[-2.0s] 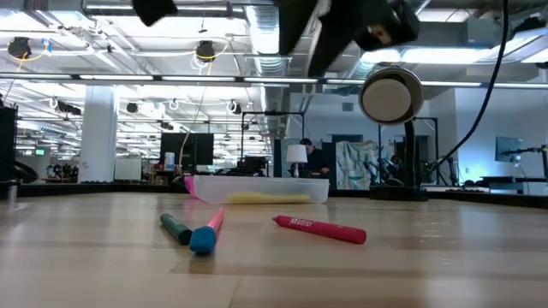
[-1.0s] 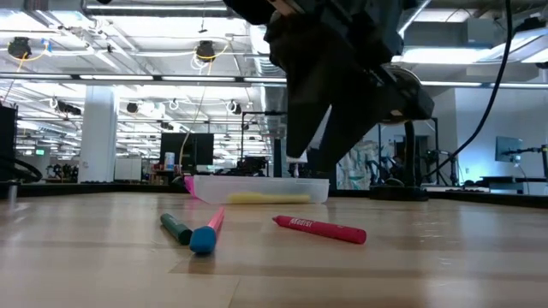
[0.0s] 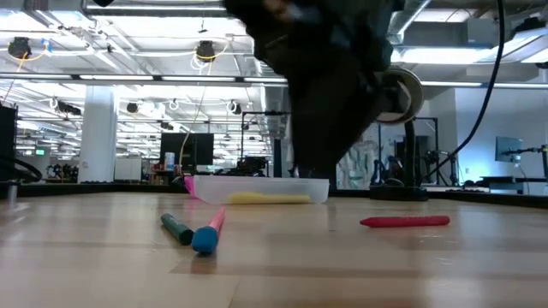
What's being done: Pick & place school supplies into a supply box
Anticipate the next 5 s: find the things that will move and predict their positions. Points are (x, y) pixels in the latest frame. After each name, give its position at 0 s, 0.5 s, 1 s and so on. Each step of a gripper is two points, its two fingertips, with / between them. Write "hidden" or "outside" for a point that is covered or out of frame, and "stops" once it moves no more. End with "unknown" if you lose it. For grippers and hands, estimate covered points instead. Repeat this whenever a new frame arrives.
red crayon: (405, 221) (407, 222) (443, 227) (486, 235) (513, 242) (493, 237) (464, 230) (442, 226) (421, 223) (404, 221) (407, 222)
robot's left gripper: outside outside (154, 14)/outside (165, 40)/(168, 28) (180, 46)/(184, 34) (181, 41)/(184, 29) (177, 32)/(179, 20) (179, 32)/(181, 21) (177, 30)/(179, 18) (176, 46)/(178, 36) (161, 47)/(160, 37)
robot's right gripper: (306, 173)/(324, 179) (406, 212)/(397, 207) (405, 221)/(396, 218) (435, 189)/(417, 190) outside/(521, 220) outside outside/(525, 234) (423, 214)/(405, 207) (422, 230)/(403, 225) (418, 239)/(409, 235) (407, 239)/(407, 238)

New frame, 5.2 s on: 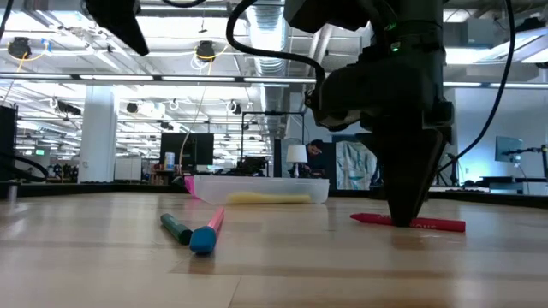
red crayon: (408, 222) (367, 191) (328, 164) (305, 156) (282, 149) (268, 144) hidden hidden hidden hidden hidden
robot's left gripper: (146, 55)/(143, 47) (143, 57)/(137, 52) (141, 43)/(136, 36) (136, 2)/outside (141, 7)/outside (149, 16)/(153, 5) (144, 18)/(146, 7) (145, 35)/(132, 27) (150, 69)/(124, 59) (165, 89)/(136, 82) (175, 153)/(141, 149)
robot's right gripper: (407, 240)/(408, 240) (386, 219)/(386, 219) (313, 158)/(313, 158) (267, 141)/(267, 141) (277, 148)/(277, 148) (264, 144)/(265, 144) (269, 145)/(271, 146) (277, 134)/(283, 136) (305, 127)/(314, 128) (371, 59)/(383, 61) outside/(416, 3)

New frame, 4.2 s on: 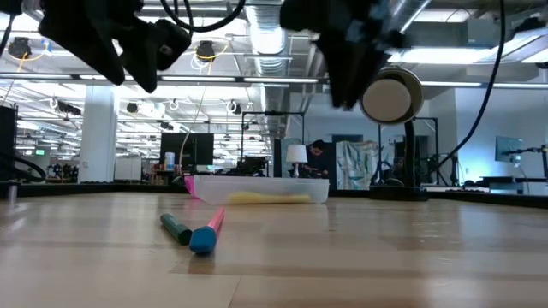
green crayon: (176, 228) (176, 228) (176, 228) (176, 228) (185, 227) (190, 225) (183, 223) (175, 221) (166, 218) (169, 196) (180, 161)
pink pencil with blue eraser: (209, 231) (209, 231) (209, 231) (209, 231) (218, 232) (241, 232) (321, 227) (339, 225) (357, 224) (365, 223) (365, 223)
robot's left gripper: (152, 88)/(126, 82) (172, 104)/(141, 98) (173, 190)/(136, 190) (189, 197)/(152, 199) (182, 236)/(144, 238) (156, 249)/(142, 250) (130, 256)/(126, 256) (147, 255)/(144, 255) (145, 251)/(143, 251) (127, 217)/(127, 217) (155, 172)/(155, 172)
robot's right gripper: (332, 109)/(343, 109) (384, 24)/(396, 28) (419, 1)/(432, 9) outside/(456, 3) outside/(450, 6) outside/(448, 8) (433, 8)/(447, 16) (429, 25)/(444, 31) (417, 43)/(431, 46) (407, 43)/(420, 47) (400, 41)/(413, 45)

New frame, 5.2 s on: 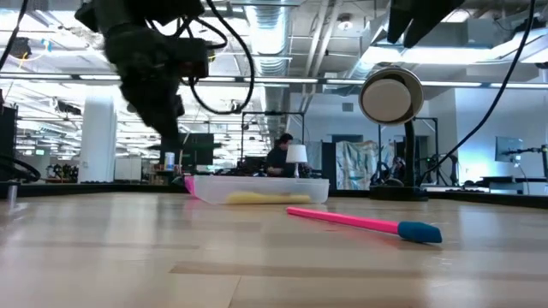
green crayon: (184, 147) (204, 158) (225, 169) hidden hidden hidden hidden hidden hidden hidden hidden
pink pencil with blue eraser: (365, 223) (365, 223) (365, 223) (365, 223) (365, 223) (365, 223) (366, 223) (366, 223) (365, 222) (358, 213) (350, 204)
robot's left gripper: (176, 148)/(176, 148) (219, 153)/(219, 153) (228, 169)/(229, 168) (230, 138)/(231, 132) (185, 41)/(182, 32) (146, 14)/(144, 4) stops
robot's right gripper: (393, 42)/(407, 46) (378, 63)/(391, 66) (370, 60)/(384, 65) (318, 42)/(332, 54) (329, 118)/(348, 128) (340, 151)/(376, 164) (392, 206)/(424, 213) (391, 226)/(420, 228) (412, 252)/(431, 251) (425, 254)/(428, 254) (423, 252)/(424, 252)

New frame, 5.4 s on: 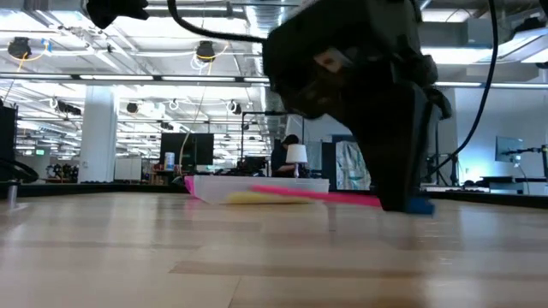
pink pencil with blue eraser: (344, 198) (321, 151) (300, 146) (280, 152) (260, 157) (259, 160) (260, 166) (247, 174) (241, 177) stops
robot's left gripper: (148, 17)/(146, 7) (148, 17)/(146, 8) (147, 16)/(146, 6) (148, 19)/(149, 8) (148, 21)/(150, 10) (147, 22)/(149, 11) (147, 22)/(149, 11) (146, 23)/(148, 13) (146, 23)/(147, 13) (145, 26)/(147, 17) outside
robot's right gripper: (400, 216)/(401, 216) (377, 159)/(378, 159) (349, 149)/(349, 148) (308, 156)/(307, 156) (288, 165)/(288, 165) (291, 168)/(291, 167) (305, 176)/(305, 176) (302, 179)/(301, 178) (295, 174)/(294, 171) (253, 89)/(254, 90) outside

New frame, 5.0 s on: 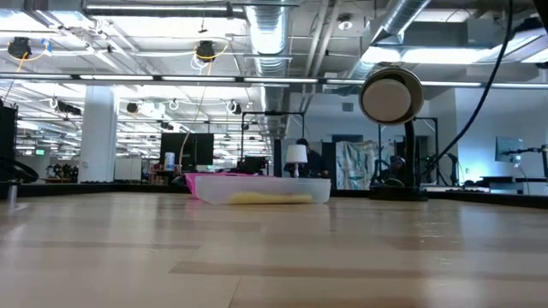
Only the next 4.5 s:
robot's left gripper: outside outside outside outside outside (146, 6)/outside (190, 62)/(192, 55) (233, 61)/(234, 59) (216, 113)/(219, 110) (218, 149)/(222, 146)
robot's right gripper: outside outside outside outside outside outside (311, 5)/(313, 18) (302, 39)/(306, 50) (279, 82)/(286, 92) (260, 121)/(270, 128)

